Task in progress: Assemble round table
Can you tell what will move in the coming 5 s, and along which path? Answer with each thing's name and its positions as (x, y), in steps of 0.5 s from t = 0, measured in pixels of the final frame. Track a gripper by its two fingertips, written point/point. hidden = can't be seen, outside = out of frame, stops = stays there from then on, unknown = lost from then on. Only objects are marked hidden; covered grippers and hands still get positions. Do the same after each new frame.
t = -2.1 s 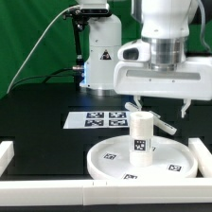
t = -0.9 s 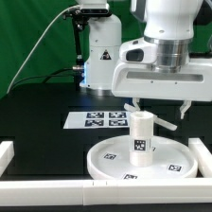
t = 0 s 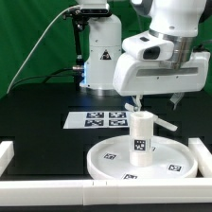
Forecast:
white cross-shaped table base: (151, 118) (150, 118) (149, 119) (124, 119) (98, 119) stops
gripper: (142, 112)/(168, 109) (134, 120)/(159, 117) (141, 118)/(155, 117) (114, 103)/(122, 103) (104, 103)/(104, 103) (93, 101)/(100, 100) (79, 104)/(107, 99) (70, 107)/(99, 102) (71, 109)/(100, 104) (81, 111)/(108, 106) (78, 114)/(105, 110)

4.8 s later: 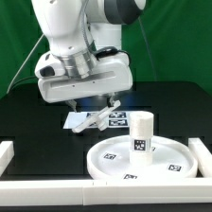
white cross-shaped table base: (97, 118) (95, 119) (95, 119) (92, 118) (93, 118) (105, 118) (84, 118) (75, 117) (51, 118) (52, 122) (43, 127)
gripper: (81, 111)/(107, 107) (78, 119)/(105, 116) (82, 122)/(109, 120) (85, 120)/(105, 118) (87, 113)/(99, 113) (105, 116)/(110, 116) (81, 117)/(87, 116) (71, 114)/(77, 113) (50, 116)/(56, 115) (48, 121)/(54, 120) (38, 122)/(44, 121)

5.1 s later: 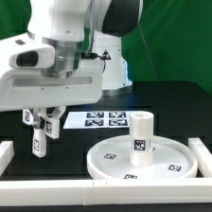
white cross-shaped table base: (41, 128) (44, 133) (48, 137) (60, 138) (60, 138) (60, 138) (60, 138) (60, 138) (60, 138) (60, 138) (67, 134)
gripper: (40, 124)/(46, 123) (39, 133)/(45, 132) (35, 133)/(50, 131) (26, 134)/(58, 130) (33, 133)/(66, 130) (36, 134)/(70, 133) (44, 131)/(78, 135) (49, 132)/(82, 136) (47, 130)/(80, 136) (35, 133)/(68, 138) (34, 134)/(68, 139)

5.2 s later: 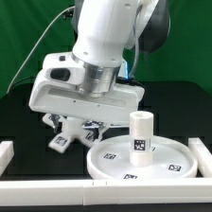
white cross-shaped table base: (72, 131) (76, 125) (77, 122) (78, 121) (75, 123) (70, 124) stops
gripper: (57, 133)/(89, 138) (59, 132)/(91, 136) (69, 128)/(100, 133) (65, 116)/(95, 119) (48, 117)/(78, 120) (33, 136)/(65, 141) (44, 123)/(76, 128) (54, 123)/(85, 128) (50, 118)/(80, 120) (51, 116)/(80, 119) (52, 108)/(79, 109)

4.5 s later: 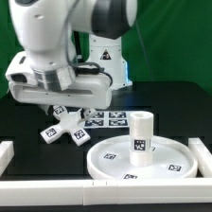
white cross-shaped table base: (68, 124) (68, 124) (68, 124) (68, 124) (68, 124) (68, 124) (68, 124) (71, 116) (76, 98) (88, 93) (94, 90)
gripper: (51, 116)/(80, 119) (52, 108)/(79, 109) (50, 112)/(78, 113) (53, 119)/(81, 120) (55, 121)/(83, 122) (57, 123)/(84, 125) (56, 124)/(83, 126) (60, 124)/(79, 126) (67, 99)/(88, 100) (74, 95)/(96, 95) (82, 93)/(106, 93)

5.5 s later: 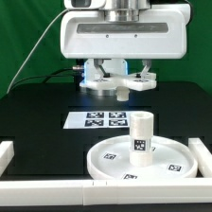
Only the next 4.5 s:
white cross-shaped table base: (122, 83) (132, 87) (138, 93) (141, 100) (140, 105) (139, 109) (140, 110) (141, 110) stops
gripper: (110, 84)/(136, 84) (117, 87)/(143, 87) (125, 94)/(152, 95) (128, 101)/(154, 102) (127, 109)/(153, 110) (127, 111)/(153, 113) (131, 111)/(151, 116) (136, 110)/(149, 116) (135, 96)/(160, 102) (131, 98)/(169, 98)

